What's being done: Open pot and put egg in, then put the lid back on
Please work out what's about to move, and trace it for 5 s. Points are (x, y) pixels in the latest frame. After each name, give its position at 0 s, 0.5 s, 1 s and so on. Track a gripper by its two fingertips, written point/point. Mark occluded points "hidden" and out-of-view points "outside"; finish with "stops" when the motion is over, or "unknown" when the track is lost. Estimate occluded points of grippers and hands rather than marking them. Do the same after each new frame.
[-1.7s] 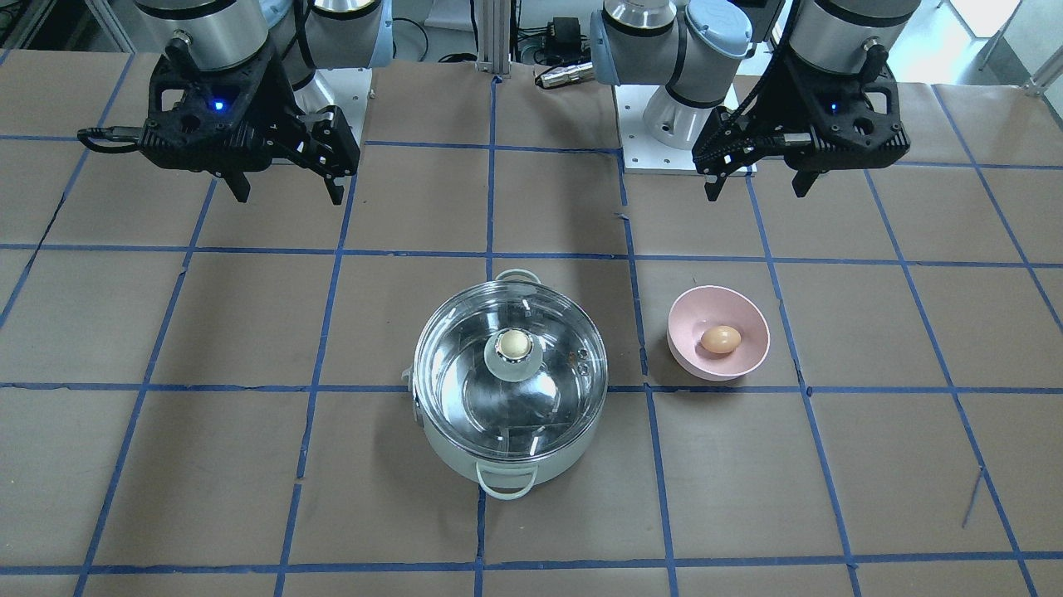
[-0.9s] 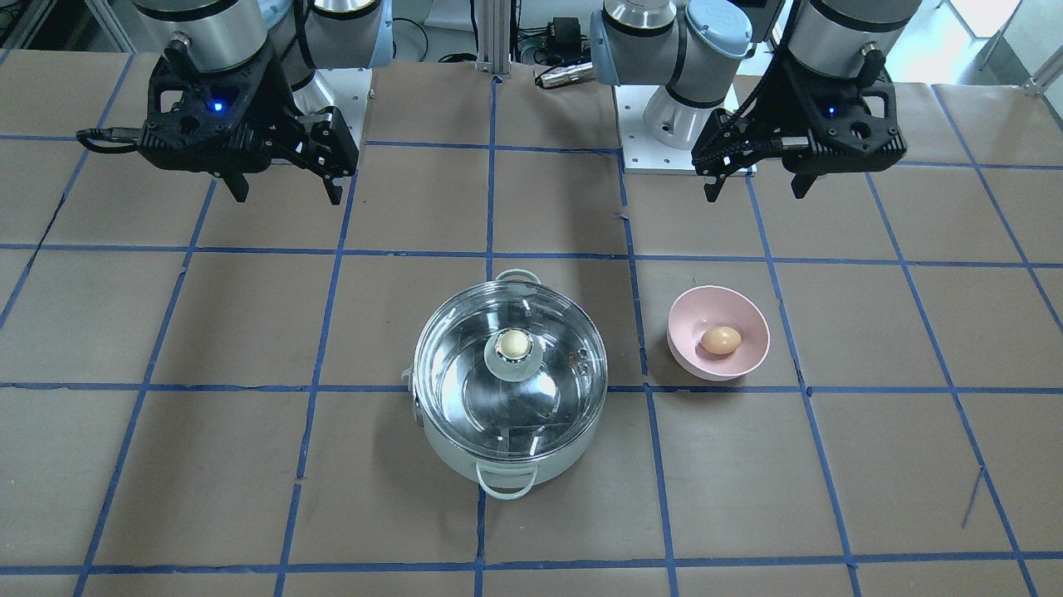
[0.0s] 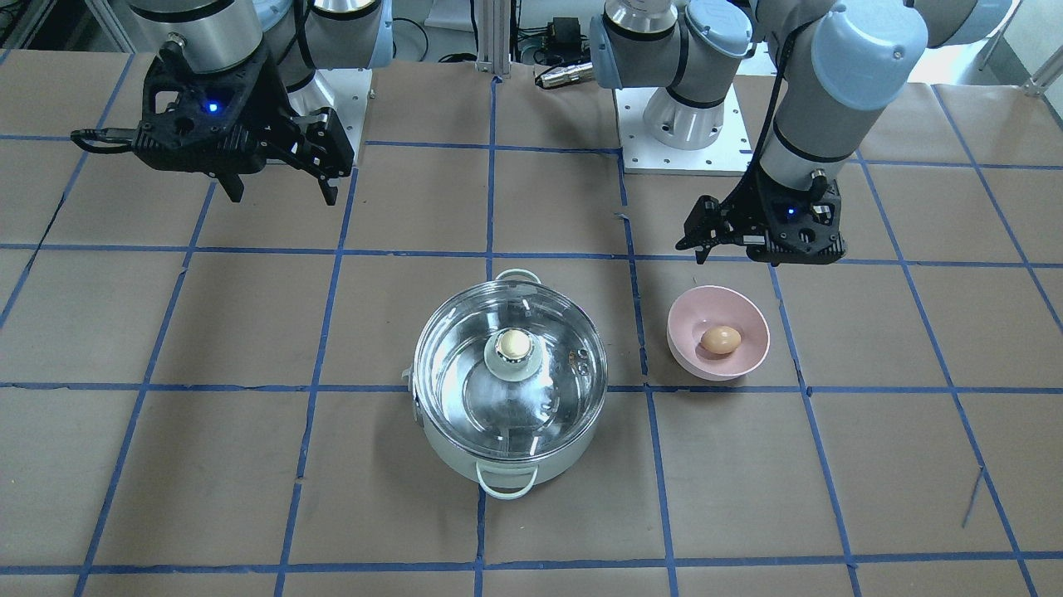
robot's left gripper: (767, 261)/(699, 258) (763, 284)/(700, 280) (754, 310)/(694, 299) (749, 340)/(691, 320) (746, 346)/(693, 318) (738, 349)/(690, 318) (736, 352)/(690, 317) (731, 360)/(691, 319) stops

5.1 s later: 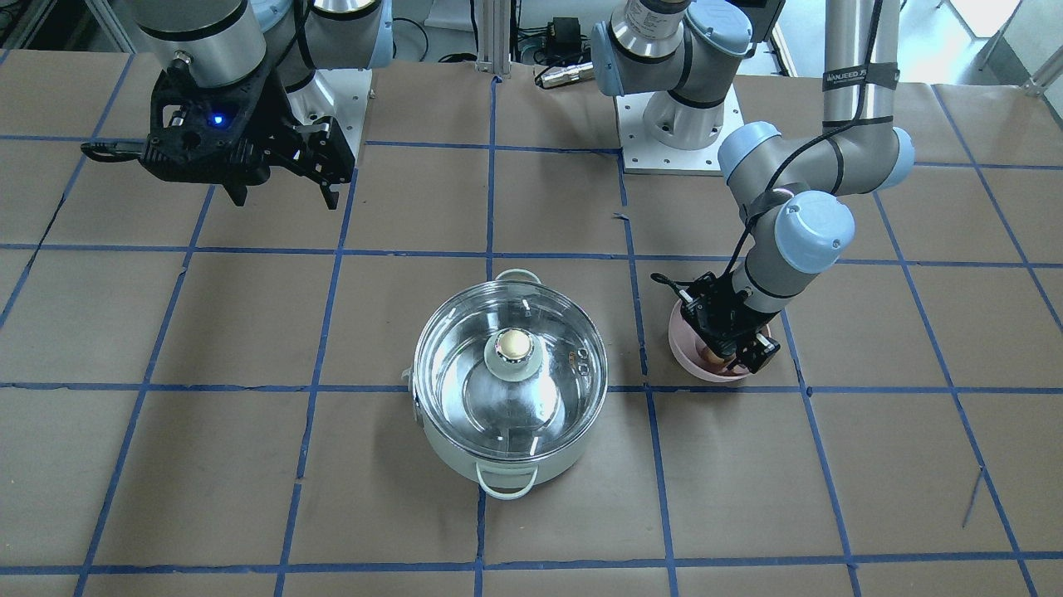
brown egg: (714, 347) (712, 345) (711, 343) (710, 342) (709, 342) (722, 328) (724, 315) (702, 300) (690, 278) (685, 263) (692, 256)
robot's left gripper: (726, 364)/(689, 321) (725, 361)/(690, 321) (715, 355)/(693, 330) (712, 354)/(693, 332) (715, 354)/(696, 333) (728, 341)/(706, 320) (738, 329)/(712, 308) (711, 310)/(679, 292) (701, 278)/(666, 264) (689, 275)/(653, 264) (691, 273)/(655, 262)
robot's right gripper: (330, 201)/(245, 197) (329, 201)/(244, 197) (329, 201)/(244, 197) (333, 200)/(248, 196) (336, 200)/(251, 196) (336, 200)/(251, 196) (337, 200)/(252, 196) (336, 201)/(252, 197) (307, 207)/(222, 200) (259, 215)/(174, 206) (258, 215)/(173, 206)

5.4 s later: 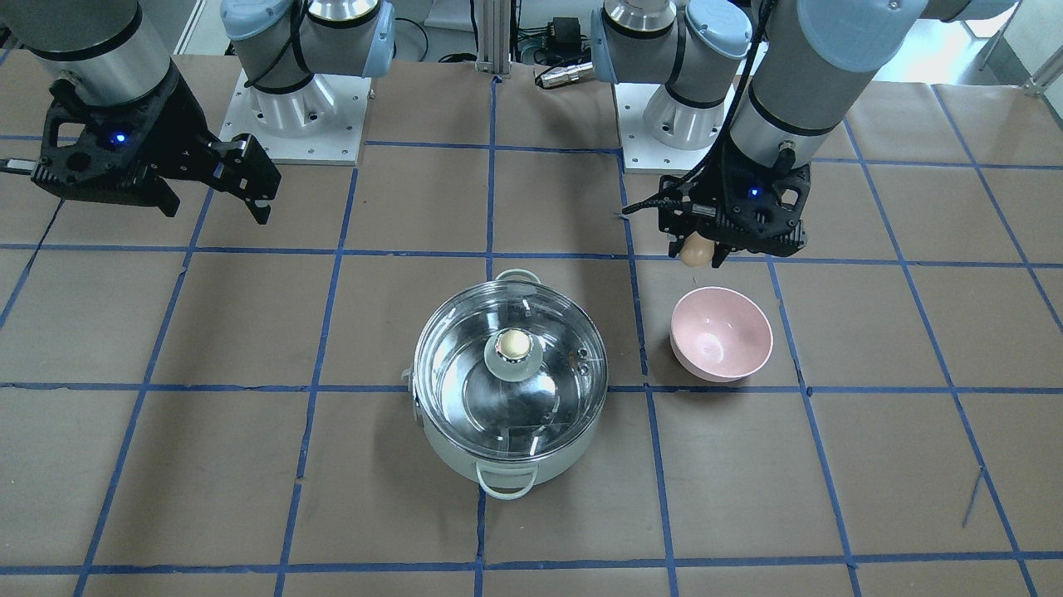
brown egg: (698, 250) (705, 247) (712, 243) (718, 240) (718, 240) (718, 240) (718, 240) (718, 240) (704, 251) (657, 288) (610, 325)
glass pot lid: (510, 368) (510, 368) (510, 368) (510, 368) (510, 368) (510, 368) (509, 367) (509, 365) (483, 351) (393, 309) (304, 268)
robot's left gripper: (710, 260)/(672, 251) (728, 254)/(690, 245) (731, 252)/(693, 244) (730, 252)/(692, 244) (731, 252)/(693, 244) (730, 252)/(692, 244) (730, 252)/(692, 244) (730, 252)/(692, 244) (730, 252)/(692, 244) (713, 261)/(676, 253) (650, 306)/(612, 300)
robot's right gripper: (261, 215)/(176, 207) (266, 216)/(182, 208) (317, 233)/(232, 229) (445, 274)/(362, 271) (531, 320)/(452, 315) (552, 352)/(480, 347) (542, 355)/(484, 350) (531, 355)/(493, 352) (522, 333)/(481, 329) (428, 292)/(383, 286) (288, 238)/(241, 231)

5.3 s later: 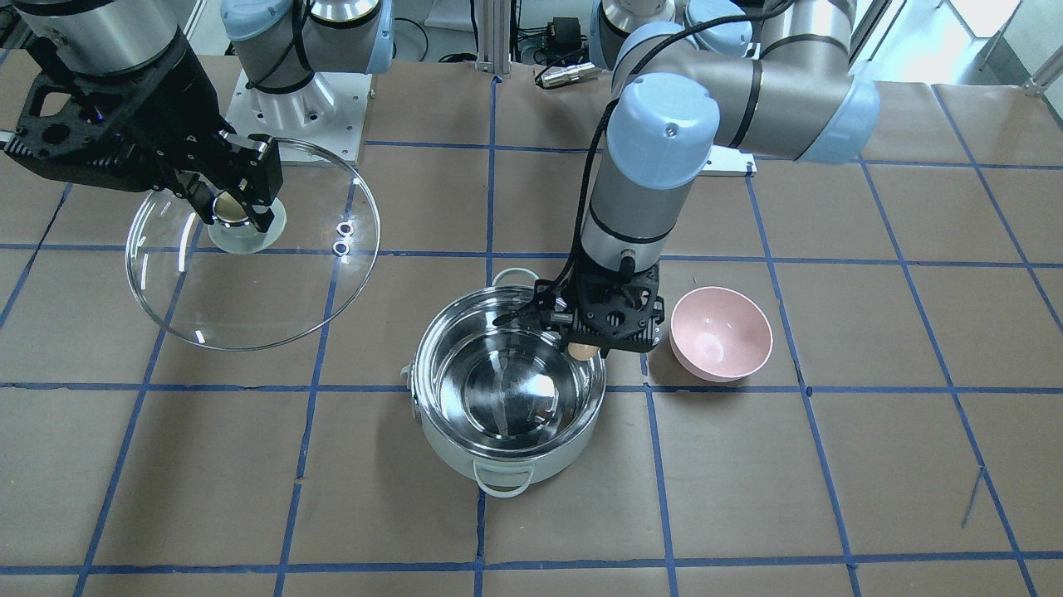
brown egg: (583, 347) (564, 381) (558, 388) (553, 390) (554, 395) (558, 402) stops
glass pot lid: (252, 244) (251, 241) (258, 236) (267, 230) (272, 228) (274, 228) (277, 228) (297, 233) (404, 287) (496, 335) (502, 348)
robot's left gripper: (601, 346)/(565, 341) (580, 385)/(544, 380) (567, 394)/(533, 390) (567, 393)/(533, 388) (583, 388)/(530, 381) (661, 358)/(589, 353) (738, 263)/(663, 261) (772, 212)/(696, 213) (781, 206)/(703, 208) stops
robot's right gripper: (264, 223)/(218, 216) (263, 222)/(217, 214) (262, 213)/(217, 206) (276, 207)/(230, 200) (284, 210)/(240, 203) (287, 211)/(244, 205) (286, 211)/(243, 205) (299, 209)/(254, 204) (420, 255)/(375, 253) (521, 314)/(480, 313) (535, 349)/(496, 349)

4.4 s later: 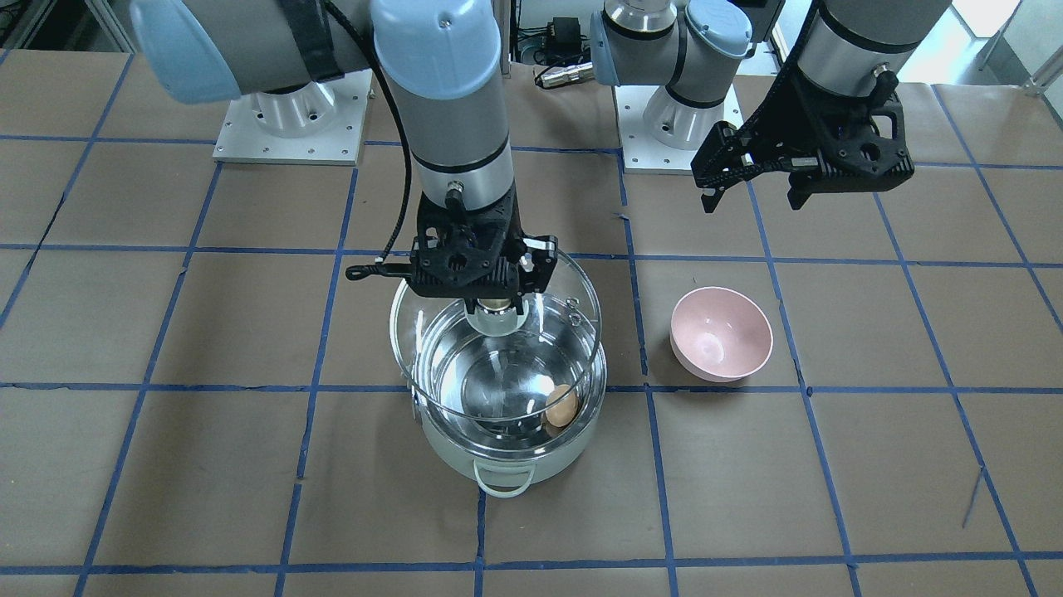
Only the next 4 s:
glass pot lid: (495, 333) (501, 346) (508, 359) (513, 370) stops
robot's right gripper: (512, 305)/(470, 304) (535, 347)/(496, 346) (533, 354)/(494, 354) (534, 359)/(494, 359) (531, 368)/(486, 367) (520, 362)/(461, 360) (387, 330)/(310, 322) (260, 244)/(172, 231) (255, 231)/(168, 223)

